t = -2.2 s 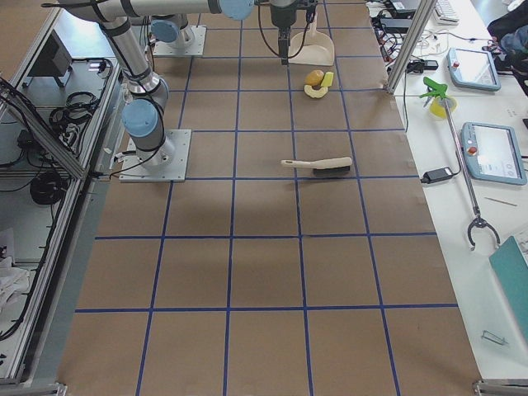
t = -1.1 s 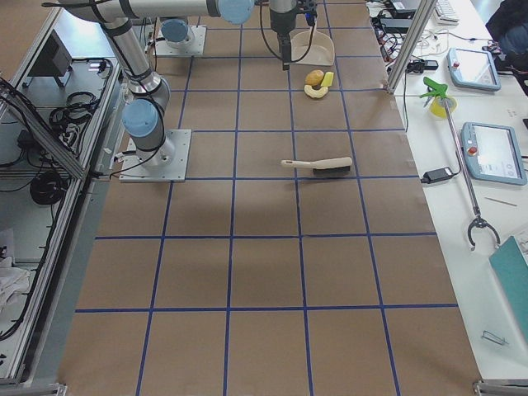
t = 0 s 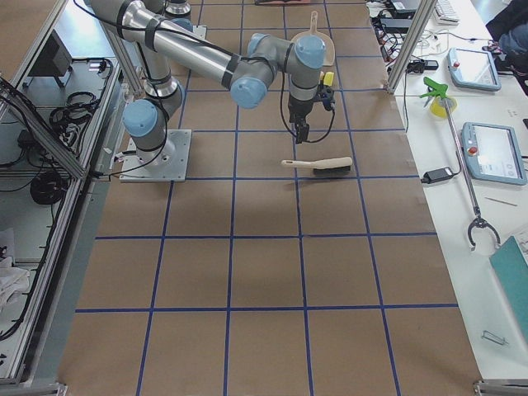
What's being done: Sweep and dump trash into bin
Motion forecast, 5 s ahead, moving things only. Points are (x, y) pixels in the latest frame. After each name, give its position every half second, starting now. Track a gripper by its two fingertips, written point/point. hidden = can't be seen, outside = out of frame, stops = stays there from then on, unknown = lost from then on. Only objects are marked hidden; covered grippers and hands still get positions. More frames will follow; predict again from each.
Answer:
beige hand brush with black bristles: (322, 165) (322, 165) (322, 165) (322, 165) (322, 165) (322, 164) (324, 161) (327, 150) (327, 125) (320, 113) (314, 102)
robot's left gripper: outside outside outside (325, 2)/(307, 4) (324, 10)/(306, 11) (324, 12)/(307, 12) (324, 18)/(307, 18) (322, 22)/(306, 22) (320, 25)/(307, 25) (316, 26)/(310, 26) (316, 26)/(310, 26)
robot's right gripper: (293, 125)/(299, 144) (300, 145)/(305, 164) (295, 156)/(300, 174) (293, 158)/(297, 174) (293, 160)/(297, 175) (293, 164)/(295, 172) (296, 163)/(297, 168) (300, 151)/(300, 156) (300, 122)/(300, 127) (292, 100)/(292, 104) (287, 91)/(287, 95)

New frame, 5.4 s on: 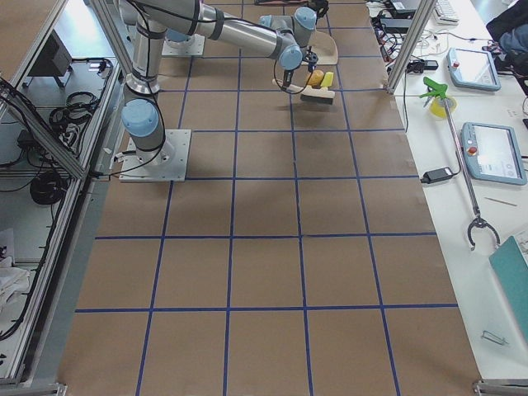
beige hand brush with black bristles: (309, 93) (308, 86) (308, 74) (307, 64) (306, 56) (304, 47) (301, 40) (308, 51) (315, 60) (322, 62) (325, 62)
orange-brown potato-shaped item: (314, 78) (314, 73) (315, 65) (318, 57) (322, 50) (324, 45) stops
yellow sponge: (328, 79) (331, 75) (331, 68) (331, 64) (330, 62) (330, 60) (330, 60) (330, 60) stops
pale curved peel slice: (316, 91) (317, 84) (317, 73) (317, 65) (316, 59) (316, 55) stops
robot's right gripper: (284, 86)/(283, 90) (284, 80)/(283, 84) (286, 68)/(285, 71) (286, 55)/(285, 59) (284, 46)/(282, 49) (280, 36)/(278, 40) (278, 28)/(276, 32) (284, 45)/(283, 48) (294, 57)/(293, 60) (302, 62)/(301, 65) (303, 62)/(303, 66)

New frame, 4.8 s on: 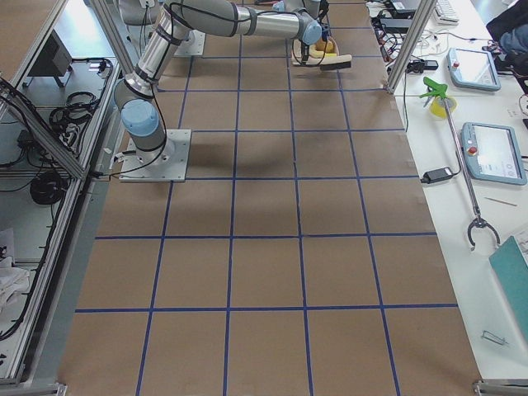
beige hand brush with black bristles: (327, 63) (323, 60) (319, 58) (321, 60) (322, 61) (325, 80) (330, 111) (333, 136) (332, 150) (331, 165) (331, 167)
robot's left gripper: (315, 27)/(309, 27) (315, 27)/(310, 27) (316, 26)/(310, 26) (316, 26)/(310, 26) (316, 25)/(310, 25) (317, 17)/(312, 17) outside outside outside outside outside
robot's right gripper: (303, 62)/(304, 65) (301, 60)/(301, 63) (297, 52)/(296, 56) (294, 42)/(293, 46) (295, 45)/(293, 49) (303, 69)/(302, 73) (306, 104)/(306, 108) (305, 136)/(305, 141) (304, 157)/(305, 162) (303, 164)/(303, 169) (302, 164)/(303, 169)

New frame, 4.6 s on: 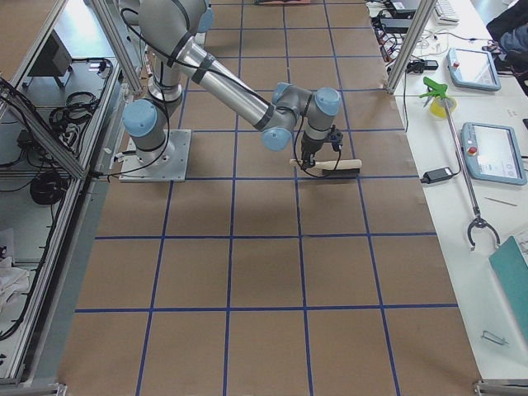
beige dustpan: hidden hidden hidden hidden hidden hidden (325, 0) (324, 9) (322, 26) (321, 36) (320, 38)
robot's left gripper: outside outside outside outside outside outside outside outside (324, 11)/(317, 10) (324, 17)/(318, 16) (324, 19)/(318, 18)
robot's right gripper: (303, 164)/(303, 170) (302, 164)/(303, 169) (300, 162)/(301, 168) (297, 163)/(298, 168) (298, 158)/(300, 171) (305, 142)/(306, 160) (307, 107)/(308, 125) (303, 88)/(304, 106) (298, 77)/(301, 94) (294, 68)/(298, 84) (291, 61)/(296, 77)

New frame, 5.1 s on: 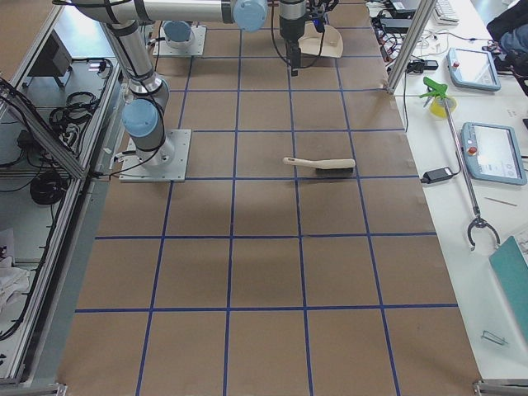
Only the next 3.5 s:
robot's left gripper: (324, 19)/(318, 18) (324, 23)/(318, 23) (329, 22)/(315, 20) (330, 4)/(315, 4) outside outside outside outside
robot's right gripper: (290, 60)/(294, 76) (288, 56)/(289, 73) (287, 57)/(288, 74) (287, 57)/(288, 74) (286, 55)/(287, 72) (286, 54)/(287, 71) (285, 54)/(286, 71) (281, 56)/(281, 73)

